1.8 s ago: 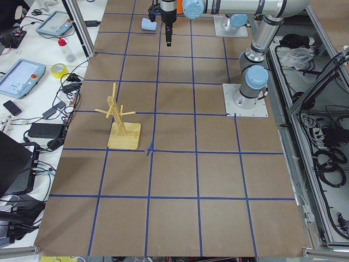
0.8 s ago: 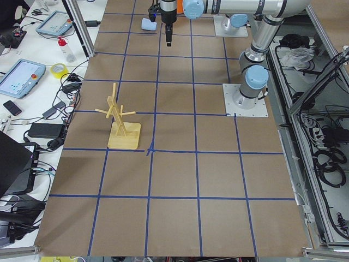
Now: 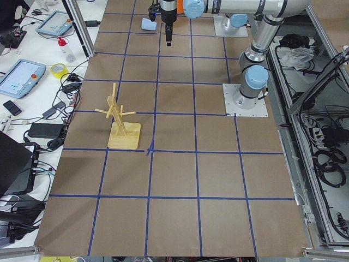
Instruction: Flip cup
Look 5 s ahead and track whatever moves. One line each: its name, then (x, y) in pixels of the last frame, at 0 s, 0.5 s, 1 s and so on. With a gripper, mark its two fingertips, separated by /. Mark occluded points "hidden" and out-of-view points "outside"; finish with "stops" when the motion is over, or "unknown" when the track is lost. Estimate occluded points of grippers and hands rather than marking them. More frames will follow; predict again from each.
light blue cup: (149, 25) (149, 25) (149, 25) (149, 25) (149, 25) (148, 23) (147, 21) (146, 28) (146, 36) (145, 51) (148, 54)
robot's right gripper: outside (152, 7)/outside (149, 20)/(150, 13) (150, 27)/(151, 20) (149, 30)/(149, 24) (149, 29)/(149, 27) (150, 24)/(149, 23) (150, 27)/(148, 26) (149, 37)/(146, 37) (148, 53)/(145, 52) (149, 59)/(147, 58)

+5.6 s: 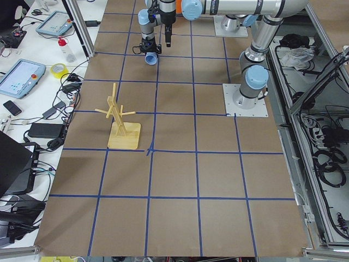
robot's left gripper: (169, 47)/(169, 37) (169, 47)/(169, 37) (169, 47)/(169, 37) (168, 47)/(169, 37) (166, 50)/(167, 40) (160, 58)/(161, 47) (154, 61)/(154, 49) (150, 59)/(150, 46) (148, 59)/(147, 45) (145, 60)/(143, 46) (149, 63)/(148, 49)
robot's right gripper: (154, 58)/(152, 58) (157, 60)/(154, 59) (162, 60)/(151, 59) (157, 52)/(145, 49) (153, 23)/(142, 18) outside outside outside outside outside outside

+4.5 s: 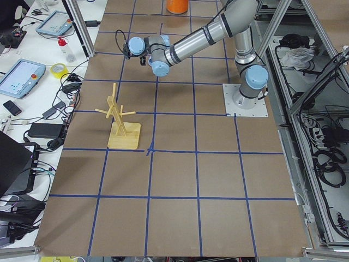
light blue cup: (155, 59) (155, 59) (155, 59) (155, 59) (151, 61) (144, 64) (138, 67) (135, 73) (134, 81) (133, 88) (132, 89)
robot's left gripper: (145, 61)/(143, 47) (149, 63)/(148, 49) (154, 64)/(153, 51) (157, 59)/(157, 48) (154, 54)/(154, 52) (149, 53)/(149, 51) (141, 61)/(141, 60) (129, 75)/(130, 74) (130, 83)/(130, 82) (133, 85)/(133, 84) (131, 82)/(131, 74)

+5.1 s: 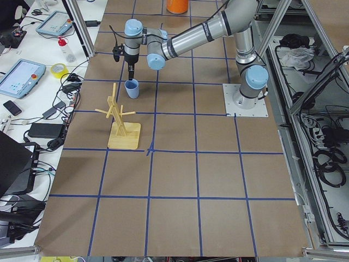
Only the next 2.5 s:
robot's left gripper: (131, 80)/(130, 71) (140, 61)/(140, 50) (163, 47)/(162, 36) (171, 44)/(170, 33) (164, 43)/(163, 32) (164, 44)/(164, 33)

